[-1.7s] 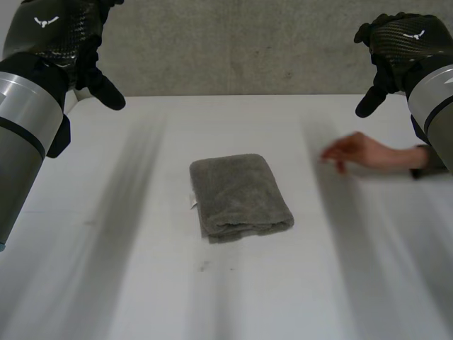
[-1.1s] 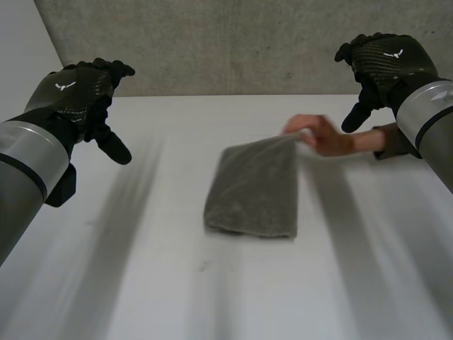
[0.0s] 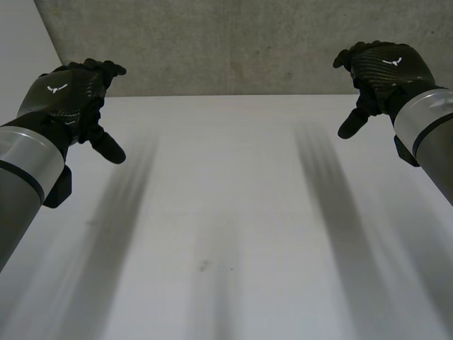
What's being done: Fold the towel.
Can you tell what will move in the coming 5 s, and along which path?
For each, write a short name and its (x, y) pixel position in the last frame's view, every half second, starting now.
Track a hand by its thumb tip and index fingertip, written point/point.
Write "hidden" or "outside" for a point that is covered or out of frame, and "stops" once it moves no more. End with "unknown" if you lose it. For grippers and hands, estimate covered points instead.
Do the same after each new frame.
gray towel: hidden hidden (239, 234) (239, 234) (239, 234) (239, 234) (229, 237) (216, 229) (224, 208) (248, 202) (248, 205)
left robot hand: (120, 159)/(123, 71) (121, 160)/(124, 72) (122, 161)/(124, 74) (145, 194)/(157, 124) (150, 232)/(172, 185) (157, 225)/(180, 187) (146, 185)/(166, 152) (125, 151)/(142, 121) (115, 158)/(129, 132) (126, 195)/(142, 170) (132, 222)/(149, 197)
right robot hand: (343, 135)/(336, 65) (344, 128)/(338, 56) (344, 122)/(339, 46) (332, 180)/(311, 118) (280, 258)/(243, 203) (281, 296)/(238, 239) (270, 288)/(227, 235) (268, 252)/(235, 209) (309, 194)/(298, 163) (333, 182)/(321, 148) (273, 204)/(239, 166)

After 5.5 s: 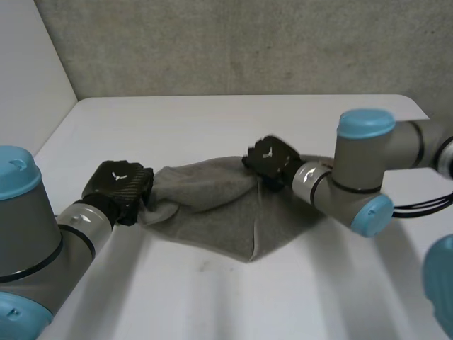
gray towel: (248, 203) (262, 198) (264, 154) (235, 95) (228, 162) (231, 170) (234, 178) (234, 178) (234, 177) (237, 174) (252, 159)
left robot hand: (131, 221)/(148, 196) (120, 212)/(137, 192) (99, 127)/(114, 116) (91, 67)/(103, 59) (115, 182)/(128, 158) (121, 217)/(141, 184) (127, 251)/(154, 210) (128, 240)/(152, 203) (130, 231)/(151, 198) (126, 224)/(147, 191) (97, 187)/(117, 158)
right robot hand: (270, 186)/(246, 164) (321, 165)/(300, 138) (356, 182)/(335, 159) outside (342, 170)/(326, 145) (359, 175)/(344, 152) (375, 181)/(362, 160) (374, 184)/(361, 163) (373, 186)/(360, 166) (380, 181)/(365, 160) (412, 152)/(395, 128)

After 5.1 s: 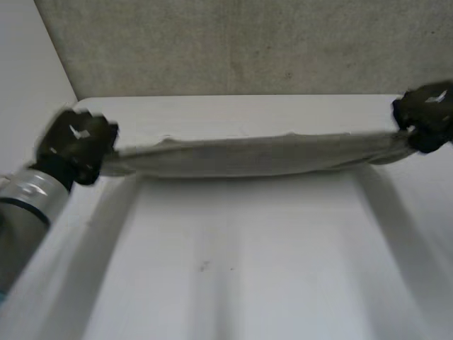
gray towel: (255, 156) (260, 153) (248, 120) (233, 145) (233, 165) (238, 170) (239, 171) (243, 174) (248, 181) (251, 203) (253, 191)
left robot hand: (91, 179)/(110, 151) (84, 135)/(104, 105) (102, 109)/(115, 83) (105, 170)/(117, 144) (108, 187)/(121, 158) (112, 194)/(127, 164) (113, 195)/(129, 165) (104, 212)/(122, 183) (96, 227)/(115, 200) (108, 202)/(125, 177) (134, 167)/(147, 140)
right robot hand: (419, 147)/(401, 121) (431, 104)/(411, 74) (390, 91)/(374, 64) (356, 177)/(340, 155) (356, 196)/(341, 173) (379, 203)/(356, 169) (376, 211)/(343, 181) (397, 203)/(369, 177) (423, 193)/(401, 169) (411, 178)/(387, 153) (369, 162)/(352, 134)

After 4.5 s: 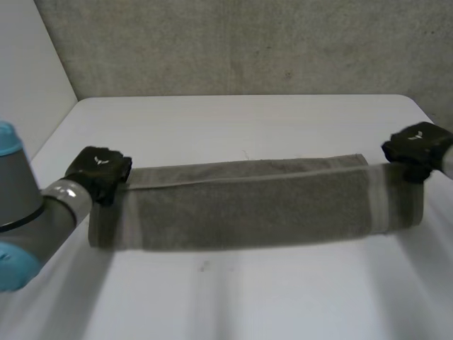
gray towel: (251, 203) (253, 191) (252, 192) (251, 193) (297, 198) (315, 202) (287, 204) (279, 204) (270, 208) (260, 209) (253, 210)
left robot hand: (108, 202)/(125, 177) (134, 167)/(147, 140) (138, 187)/(161, 132) (143, 197)/(167, 131) (144, 201)/(167, 135) (137, 190)/(156, 120) (164, 179)/(184, 108) (207, 209)/(230, 148) (205, 193)/(224, 123) (209, 189)/(223, 120) (217, 200)/(226, 134)
right robot hand: (411, 178)/(387, 153) (369, 162)/(352, 134) (385, 194)/(366, 156) (391, 207)/(375, 177) outside (347, 151)/(326, 120) (303, 195)/(275, 150) (334, 223)/(322, 190) (311, 195)/(292, 165) (297, 195)/(277, 152) (293, 207)/(274, 152)

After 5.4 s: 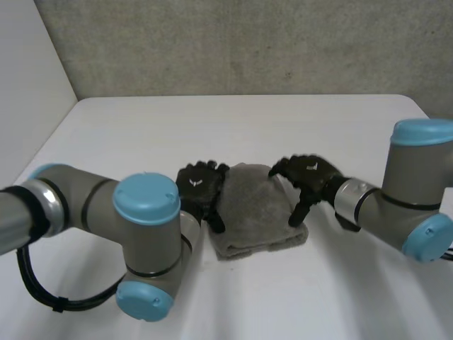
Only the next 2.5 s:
left robot hand: (220, 229)/(226, 169) (179, 190)/(185, 115) (138, 151)/(145, 62) (129, 141)/(135, 49) (129, 138)/(134, 45) (130, 134)/(134, 39)
right robot hand: (294, 222)/(271, 174) (326, 176)/(311, 116) (358, 130)/(351, 59) (364, 122)/(358, 49) stops

